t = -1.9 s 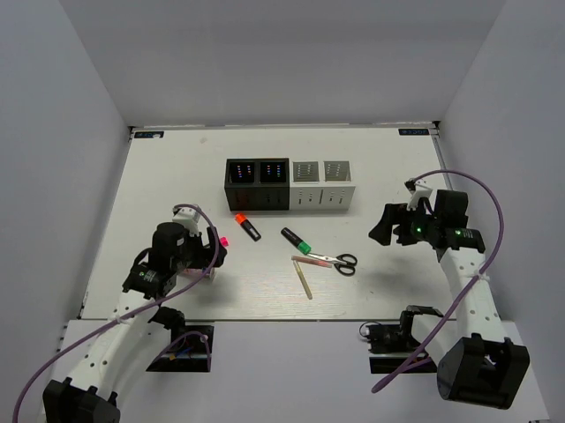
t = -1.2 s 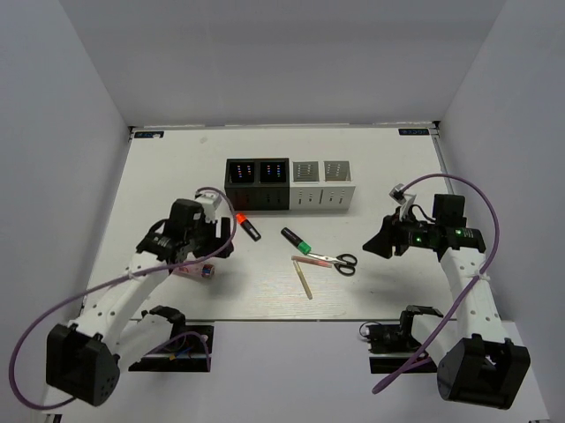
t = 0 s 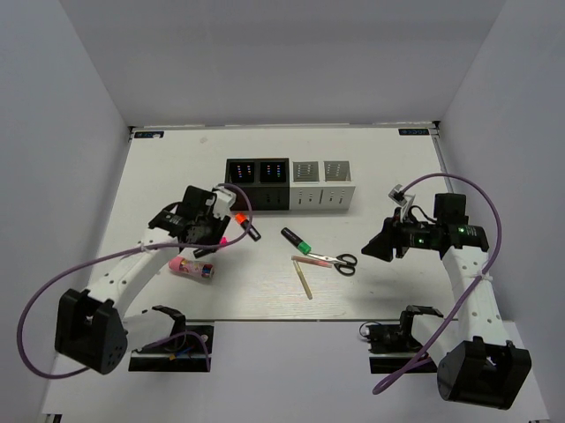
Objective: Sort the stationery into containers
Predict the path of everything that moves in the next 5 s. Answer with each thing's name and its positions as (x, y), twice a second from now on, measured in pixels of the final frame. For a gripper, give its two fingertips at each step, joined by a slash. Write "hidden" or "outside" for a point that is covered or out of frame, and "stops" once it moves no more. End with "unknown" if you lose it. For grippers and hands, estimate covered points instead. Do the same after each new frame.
pink tube of colored pens: (192, 268) (192, 268) (192, 268) (192, 268) (192, 268) (192, 268) (190, 269) (186, 272) (185, 264) (195, 234) (220, 186)
robot's left gripper: (205, 238)/(218, 245) (202, 250)/(222, 266) (204, 249)/(214, 273) (207, 261)/(211, 283) (206, 256)/(209, 273) (201, 253)/(206, 275) (190, 256)/(198, 279) (191, 260)/(198, 278) (191, 258)/(200, 273) (199, 218)/(213, 229) (220, 154)/(237, 157)
robot's right gripper: (362, 249)/(369, 242) (361, 250)/(369, 242) (360, 251)/(367, 243) (360, 251)/(366, 244) (359, 252)/(366, 244) (359, 254)/(366, 245) (359, 254)/(365, 245) (359, 255)/(365, 246) (360, 253)/(364, 247) (358, 257)/(365, 244) (360, 250)/(360, 250)

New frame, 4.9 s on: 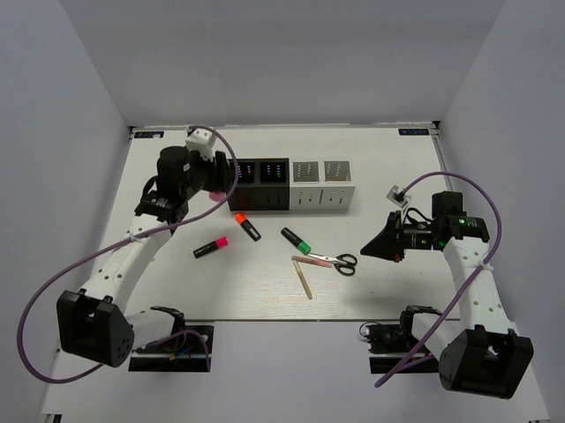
pink tube of colored pens: (218, 187) (228, 182) (238, 177) (244, 174) hidden (245, 170) (245, 170) (245, 170) (245, 170) (245, 170) hidden
pink-capped black highlighter: (210, 248) (210, 248) (210, 248) (210, 248) (210, 248) (210, 248) (210, 248) (209, 249) (208, 252) (208, 254) (239, 208)
robot's left gripper: (216, 167)/(233, 171) (234, 146)/(249, 145) (238, 156)/(252, 155) (236, 161)/(258, 161) (237, 169)/(237, 169) (224, 239)/(240, 254) (217, 243)/(232, 256) (217, 240)/(228, 251) (218, 242)/(224, 248) (219, 242)/(224, 247) (248, 189)/(254, 192)
robot's right gripper: (360, 250)/(360, 250) (360, 250)/(360, 250) (358, 255)/(363, 246) (357, 257)/(364, 244) (360, 251)/(361, 250) (358, 260)/(359, 252) (357, 262)/(359, 250) (358, 263)/(359, 250) (358, 264)/(359, 252) (358, 257)/(358, 257) (358, 258)/(359, 248)

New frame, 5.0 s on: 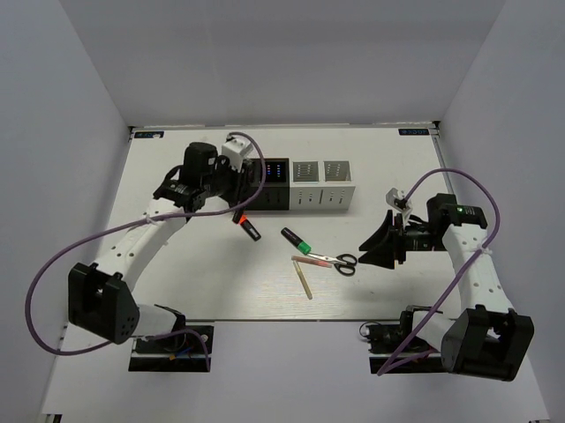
pink-capped black highlighter: (240, 206) (260, 179) (277, 160) (277, 173) stops
robot's left gripper: (248, 189)/(254, 192) (273, 149)/(279, 150) (273, 142)/(278, 142) (270, 154)/(285, 156) (288, 171)/(288, 171) (242, 232)/(264, 233) (242, 228)/(260, 223) (238, 232)/(255, 226) (239, 232)/(250, 227) (247, 245)/(254, 242) (239, 261)/(256, 253)

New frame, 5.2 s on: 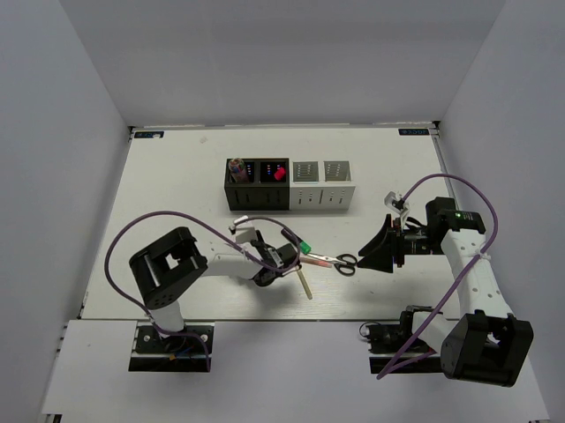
orange-capped black highlighter: hidden hidden hidden hidden (271, 246) (302, 184) (303, 163) (279, 157) (275, 157) (275, 155) (280, 164)
robot's left gripper: (236, 258)/(252, 250) (238, 248)/(253, 241) (241, 244)/(253, 240) (244, 244)/(252, 242) (267, 243)/(277, 244) (297, 174)/(306, 175) (307, 149)/(315, 148) (276, 151)/(283, 150) (276, 153)/(283, 152) (278, 148)/(283, 149) (284, 157)/(289, 161)

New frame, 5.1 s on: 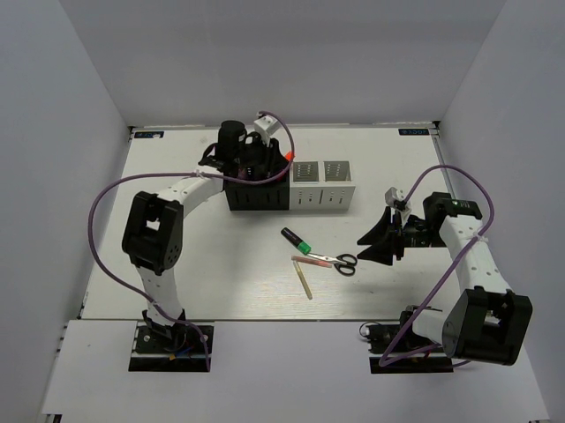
orange-capped black highlighter: (281, 166) (281, 168) hidden hidden (280, 177) stops
green-capped black highlighter: (296, 241) (296, 241) (296, 241) (296, 241) (296, 241) (296, 241) (296, 241) (296, 241) (295, 241) (293, 245) (292, 252)
robot's left gripper: (285, 159)/(290, 163) (285, 161)/(290, 166) (283, 159)/(297, 172) (287, 170)/(288, 172) (222, 241)/(240, 249) (201, 251)/(222, 257) (197, 250)/(218, 255) stops
robot's right gripper: (357, 254)/(357, 242) (357, 257)/(357, 238) (357, 260)/(357, 237) (358, 264)/(360, 253) (338, 239)/(343, 222) (313, 262)/(315, 253) (293, 243)/(301, 233) (287, 244)/(298, 233) (286, 248)/(296, 237) (289, 245)/(293, 240) (282, 244)/(285, 238)

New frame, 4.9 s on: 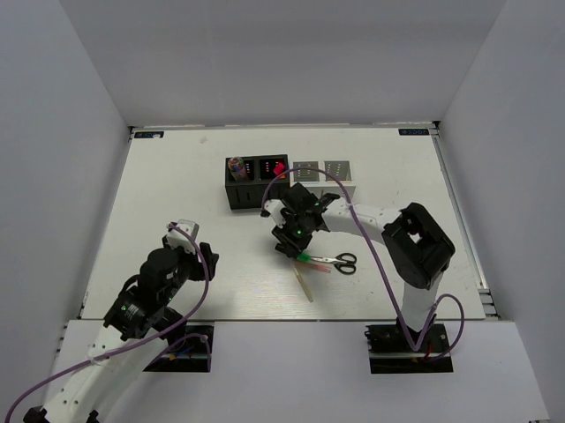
green-capped black highlighter: (292, 252) hidden hidden (290, 159) hidden hidden hidden hidden (275, 170) stops
robot's right gripper: (288, 254)/(291, 249) (272, 202)/(274, 195) (286, 166)/(285, 158) (283, 158)/(280, 151) (278, 160)/(274, 153) (283, 164)/(279, 158) (285, 166)/(275, 150) (290, 146)/(290, 146) (319, 239)/(319, 239) (318, 258)/(320, 252) (338, 257)/(339, 255)

